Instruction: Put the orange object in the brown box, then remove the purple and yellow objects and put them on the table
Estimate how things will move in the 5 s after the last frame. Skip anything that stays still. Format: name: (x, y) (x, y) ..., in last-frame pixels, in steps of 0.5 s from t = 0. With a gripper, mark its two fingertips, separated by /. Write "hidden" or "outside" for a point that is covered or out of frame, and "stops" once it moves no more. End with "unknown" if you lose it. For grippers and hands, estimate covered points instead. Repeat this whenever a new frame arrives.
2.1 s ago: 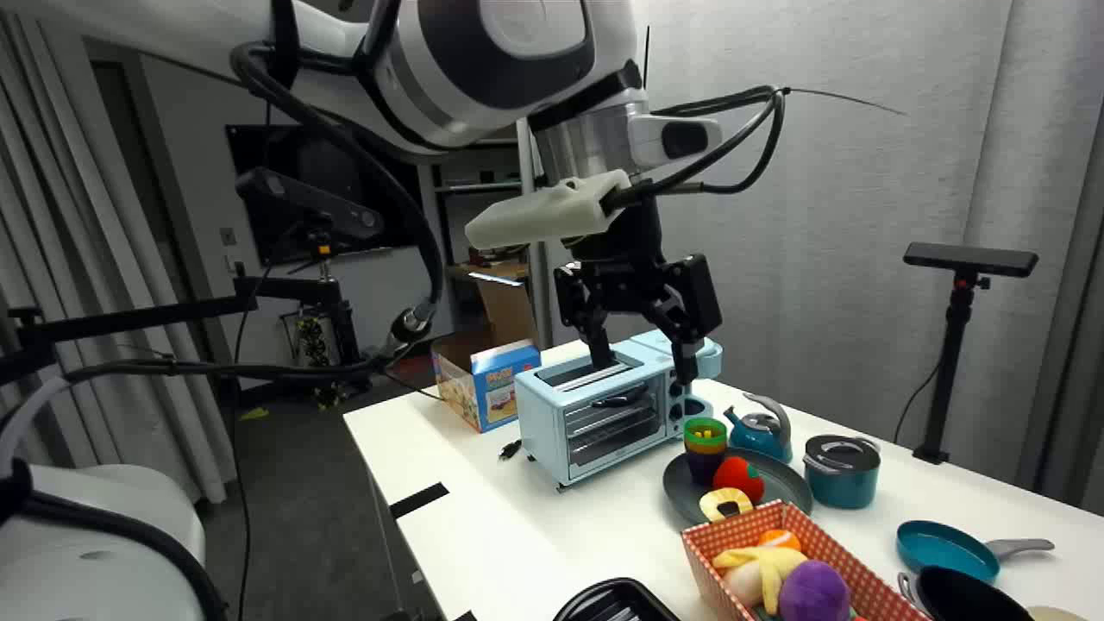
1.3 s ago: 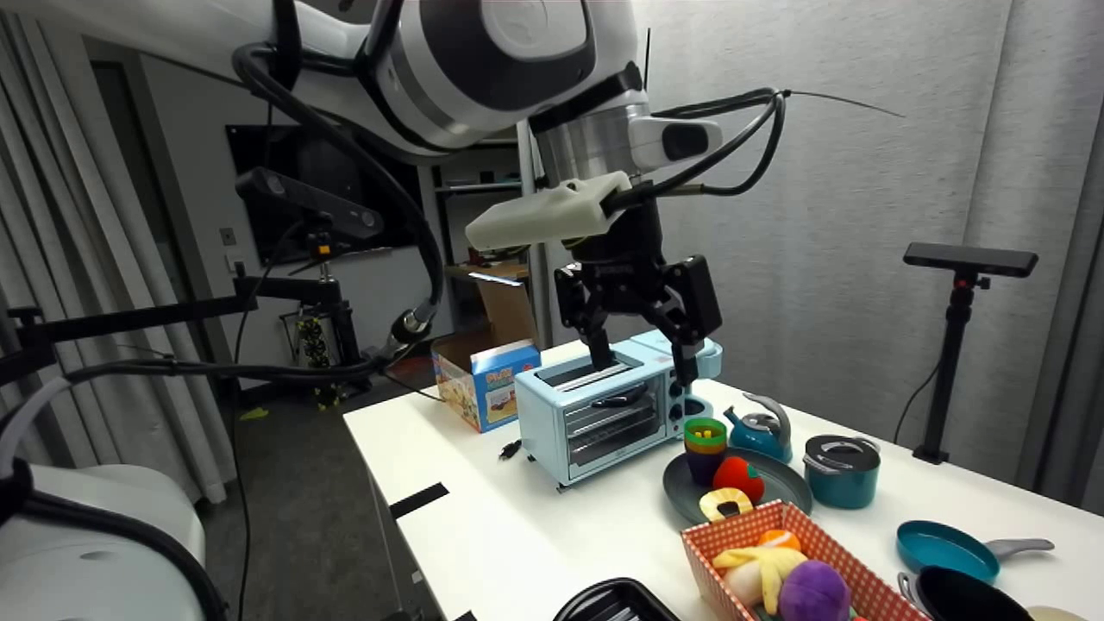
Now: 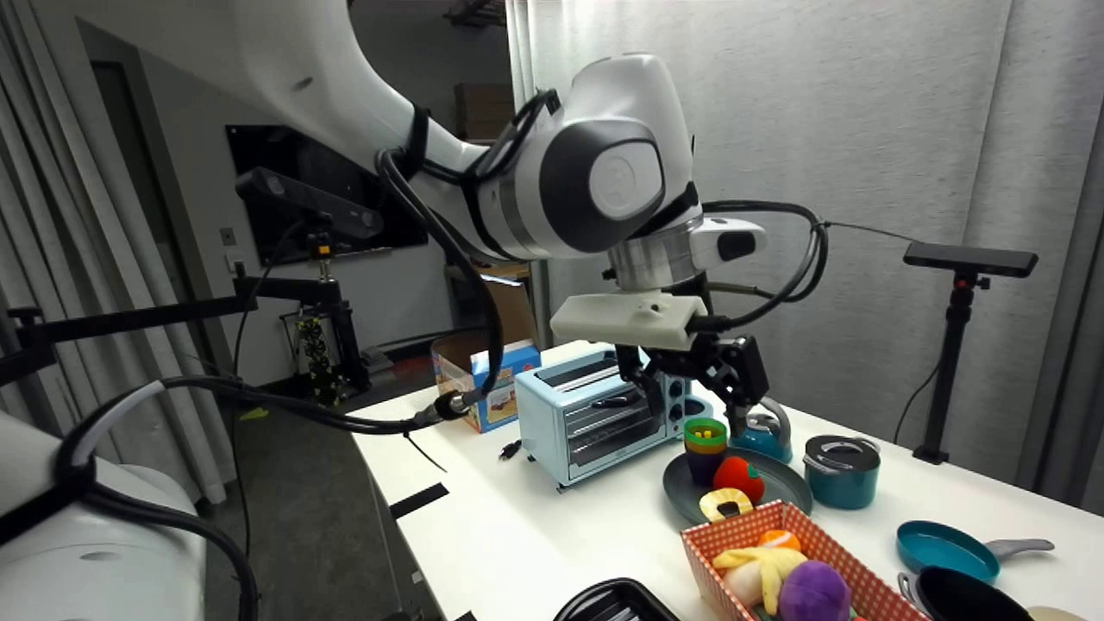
red-orange plush fruit: (738, 480) (738, 480) (738, 480) (738, 480) (738, 480) (738, 480) (738, 480) (738, 480) (742, 482) (745, 470) (761, 463)
gripper: (739, 432)/(665, 415) (757, 446)/(687, 434) (755, 431)/(686, 423) (756, 462)/(687, 451) (776, 473)/(709, 464) (775, 448)/(715, 442) (767, 453)/(712, 447) (773, 475)/(719, 466) (771, 484)/(727, 475) (764, 480)/(747, 477) (754, 434)/(743, 432)

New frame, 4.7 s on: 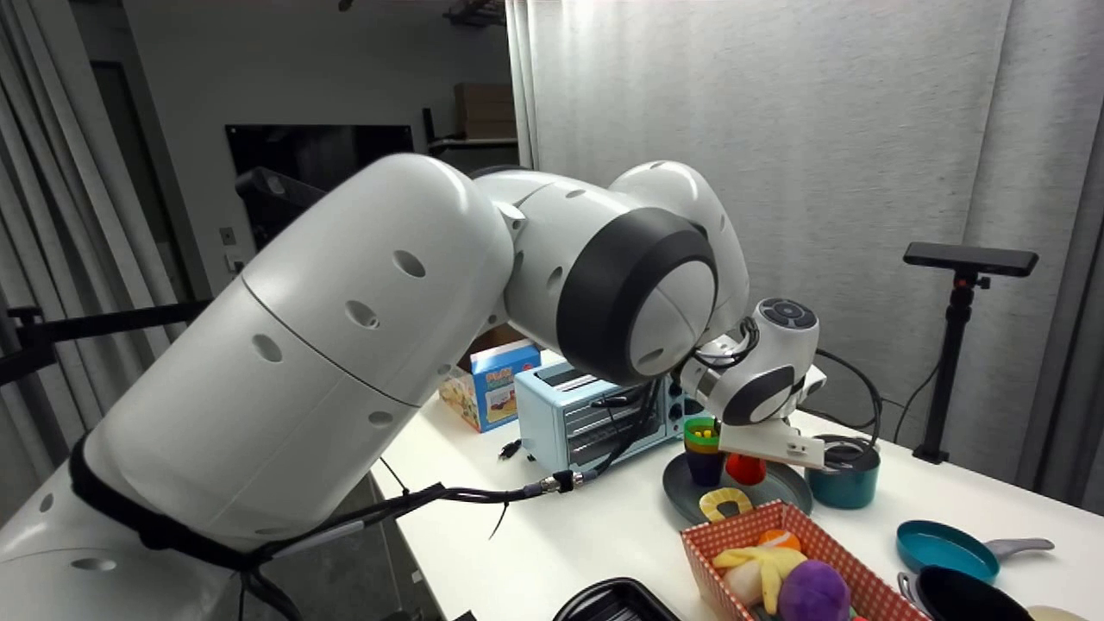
red-orange plush fruit: (745, 461) (774, 465) (803, 470) (865, 517) (875, 564) (857, 581) (843, 565) (848, 566) (876, 584) (905, 602) (918, 611)
gripper: (757, 462)/(744, 460) (758, 424)/(746, 422) (805, 456)/(791, 453) (886, 508)/(867, 504) (878, 556)/(859, 550) (884, 587)/(831, 566) (863, 546)/(786, 524) (840, 525)/(767, 507) (868, 537)/(791, 522) (866, 518)/(792, 512) (837, 537)/(772, 516)

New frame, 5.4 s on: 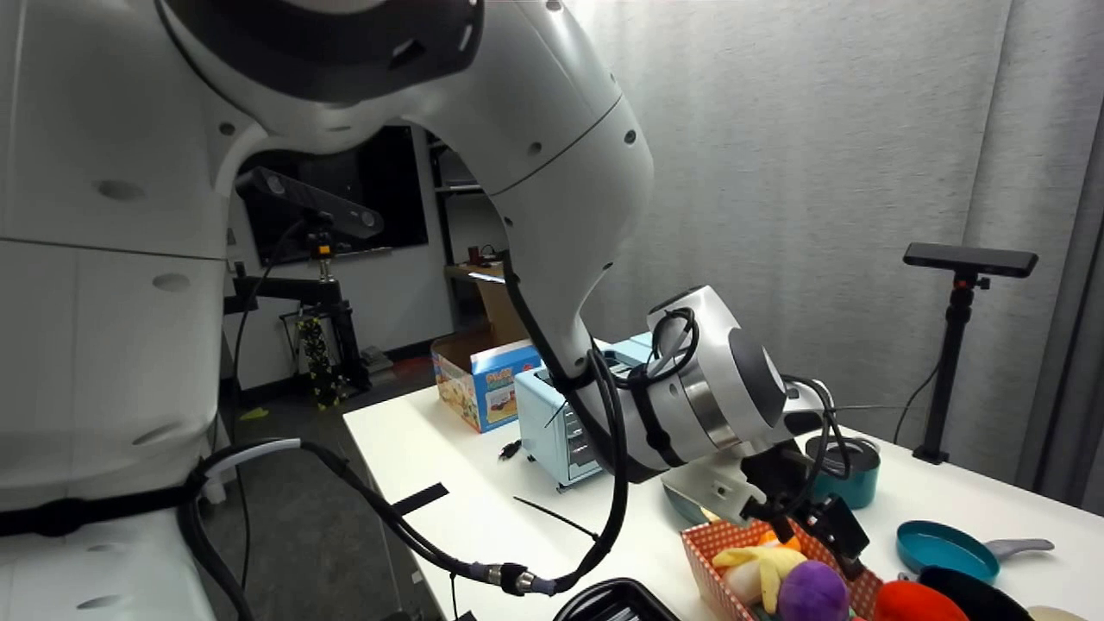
purple plush fruit: (812, 593) (812, 593) (818, 595) (808, 576) (767, 512) (702, 478) (632, 488) (596, 514) (602, 526) (626, 547) (645, 568)
gripper: (851, 572)/(789, 540) (842, 609)/(786, 569) (833, 619)/(796, 587) (830, 591)/(812, 576) (797, 498)/(780, 490) (711, 478)/(696, 471) (625, 484)/(613, 475) (598, 516)/(587, 508) (605, 529)/(595, 522) (618, 532)/(609, 528) outside/(690, 617)

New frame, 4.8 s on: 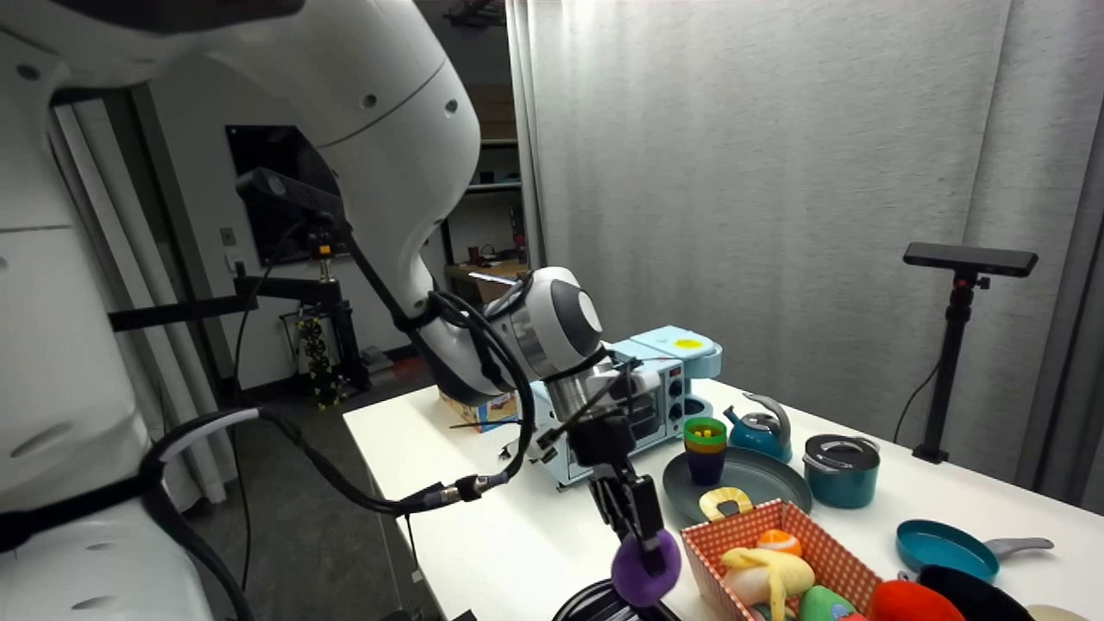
yellow plush banana: (768, 578) (768, 578) (768, 577) (771, 573) (775, 573) (778, 573) (772, 552) (751, 499) (703, 475) (650, 486) (638, 494)
gripper: (656, 567)/(638, 559) outside outside/(734, 609) (832, 562)/(770, 532) (805, 560)/(751, 522) (772, 607)/(736, 569) (775, 587)/(763, 576) (758, 514)/(751, 509) (695, 481)/(689, 476) (633, 503)/(628, 498) (635, 507)/(619, 495)

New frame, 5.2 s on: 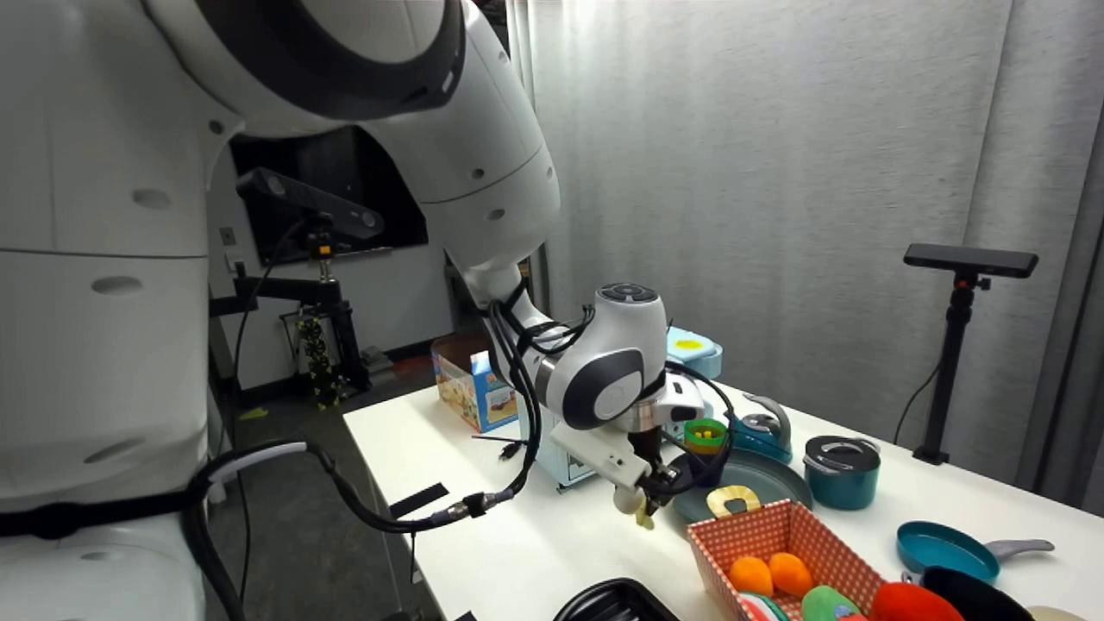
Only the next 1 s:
yellow plush banana: (643, 495) (618, 547) (618, 547)
gripper: (650, 509)/(622, 491) (679, 514)/(630, 485) (705, 488)/(652, 463)

